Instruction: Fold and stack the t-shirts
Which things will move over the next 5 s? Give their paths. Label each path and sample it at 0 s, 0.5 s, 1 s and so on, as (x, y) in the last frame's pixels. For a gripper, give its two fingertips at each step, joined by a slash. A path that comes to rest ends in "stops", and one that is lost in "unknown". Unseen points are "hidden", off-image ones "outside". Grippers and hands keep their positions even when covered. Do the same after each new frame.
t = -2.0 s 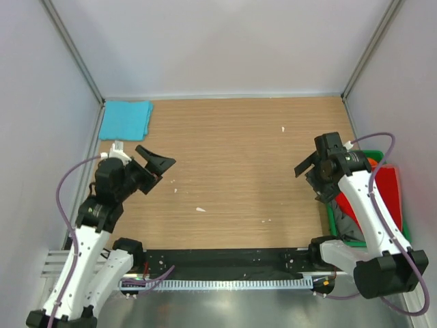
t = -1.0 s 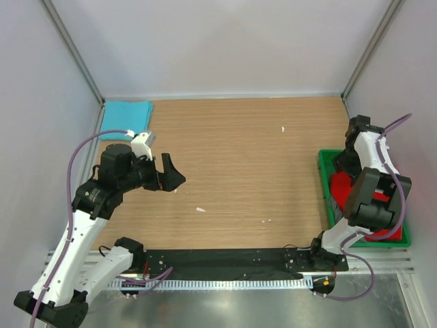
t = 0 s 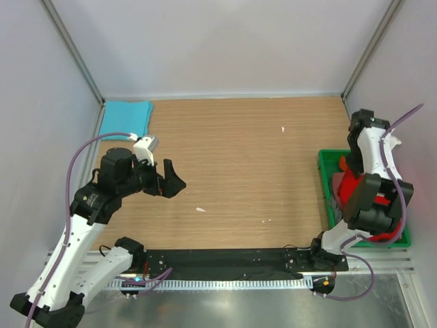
red t-shirt: (367, 200) (299, 135) (246, 175) (233, 198) (233, 198) (249, 189) (247, 165) (224, 179) stops
robot's left gripper: (165, 178)/(185, 183) (155, 168)/(178, 172) (151, 176)/(170, 173) (193, 201)/(210, 198) (193, 213)/(208, 209) (190, 190)/(201, 188) (155, 179)/(172, 174) (172, 195)/(189, 192) (208, 212)/(223, 219) (200, 218)/(216, 229) (201, 222)/(209, 227)
robot's right gripper: (357, 177)/(357, 177) (324, 91)/(324, 91) (261, 153)/(277, 161) (259, 192)/(275, 196) (250, 194)/(263, 197) (267, 175)/(267, 175) (203, 167)/(215, 164) (244, 167)/(255, 168) (256, 172)/(272, 176) (263, 155)/(277, 158) (260, 143)/(267, 144)

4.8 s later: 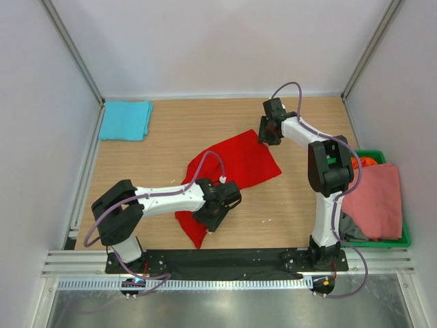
red t-shirt: (224, 179) (224, 179) (225, 176) (189, 135) (142, 157) (172, 181) (204, 184) (210, 183) (213, 184) (219, 180) (227, 170)
robot's left gripper: (201, 222)/(210, 229) (203, 220)/(207, 223) (205, 207)/(205, 207) (150, 115)/(150, 115) (108, 101)/(108, 101) (194, 127)/(194, 127) (199, 134)/(200, 134) (203, 138)/(204, 138) (173, 164)/(195, 175) (182, 198)/(199, 207) (217, 195)/(236, 215)
robot's right gripper: (260, 143)/(269, 144) (261, 145)/(267, 146) (264, 148)/(264, 148) (276, 114)/(276, 114) (251, 137)/(266, 142) (182, 185)/(197, 172) (207, 158)/(219, 150) (205, 153)/(205, 153) (212, 151)/(212, 151) (228, 131)/(228, 131) (237, 123)/(237, 123)

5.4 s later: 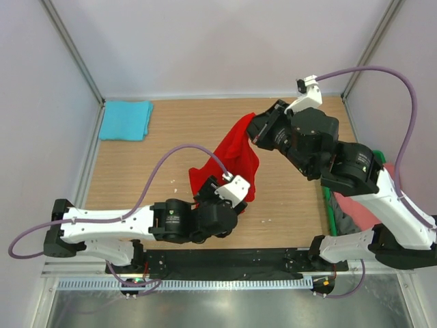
red t-shirt: (230, 168) (223, 161) (209, 152) (134, 146) (115, 179) (145, 182) (213, 175) (233, 180) (238, 181) (243, 181) (245, 181)
robot's left gripper: (215, 188)/(232, 203) (226, 187)/(226, 187) (147, 127)/(147, 127) (22, 96)/(22, 96) (8, 100)/(8, 100) (157, 110)/(157, 110) (214, 89)/(214, 89) (246, 102)/(257, 107) (191, 149)/(211, 153) (171, 208)/(191, 204) (185, 198)/(185, 198)
robot's right gripper: (243, 121)/(243, 121) (248, 120)/(248, 120) (243, 112)/(243, 112) (193, 118)/(193, 118) (141, 151)/(141, 151) (158, 196)/(158, 196) (219, 176)/(219, 176) (294, 183)/(294, 183) (280, 181)/(300, 189) (252, 199)/(268, 203) (255, 204)/(272, 208)

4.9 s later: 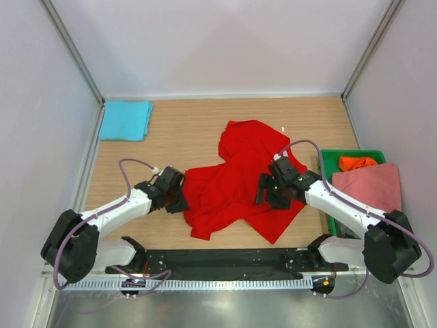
robot's left gripper: (185, 208)/(187, 207) (179, 146)/(191, 144) (156, 161)/(179, 160) (154, 189)/(173, 183) (172, 187)/(172, 187) (173, 180)/(173, 180) (182, 158)/(196, 155) (164, 187)/(170, 184) (165, 184)/(172, 180) (168, 181)/(171, 179) (164, 179)/(164, 179)
robot's right gripper: (255, 204)/(271, 207) (257, 204)/(274, 208) (259, 202)/(276, 207) (260, 203)/(277, 208) (261, 203)/(277, 208) (263, 204)/(278, 209) (263, 205)/(279, 210) (265, 206)/(280, 212) (266, 207)/(281, 213) (266, 208)/(281, 214) (263, 225)/(279, 230)

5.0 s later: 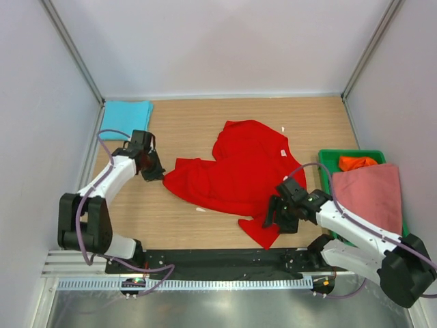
red t-shirt: (244, 179) (243, 179) (243, 180) (242, 178) (235, 170) (223, 145) (249, 135) (267, 160) (232, 163) (237, 122) (261, 136)
robot's left gripper: (163, 178)/(163, 178) (161, 188)/(161, 188) (163, 186)/(163, 186) (162, 187)/(162, 187) (157, 179)/(157, 179) (141, 112)/(141, 112) (119, 82)/(119, 82) (72, 73)/(72, 73) (109, 42)/(109, 42) (101, 56)/(101, 56) (61, 73)/(61, 73)
robot's right gripper: (263, 227)/(278, 232) (263, 241)/(274, 246) (264, 241)/(271, 247) (266, 242)/(266, 242) (274, 202)/(274, 202) (308, 120)/(308, 120) (375, 69)/(375, 69) outside (362, 34)/(362, 34) (359, 40)/(359, 40) outside

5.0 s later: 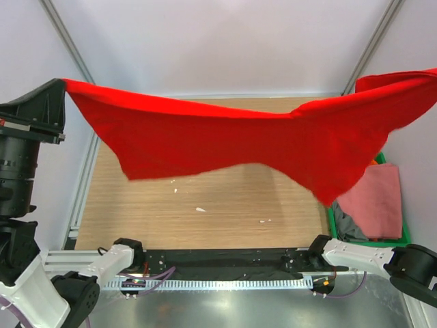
red t-shirt: (263, 134) (228, 175) (224, 181) (232, 132) (239, 109) (249, 170) (212, 194) (213, 198) (215, 191) (215, 187) (211, 191)
robot's left gripper: (62, 74)/(62, 74) (110, 49)/(110, 49) (161, 120)/(161, 120) (157, 74)/(157, 74) (97, 35)/(97, 35) (45, 44)/(45, 44) (150, 93)/(150, 93) (165, 129)/(165, 129) (163, 106)/(163, 106) (161, 113)/(161, 113) (154, 118)/(154, 118)
robot's right gripper: outside (339, 46)/(339, 46) (285, 105)/(285, 105) (289, 54)/(289, 54) (381, 38)/(381, 38) outside (280, 76)/(280, 76) (272, 108)/(272, 108) (274, 107)/(274, 107) (268, 126)/(268, 126) (267, 141)/(267, 141)

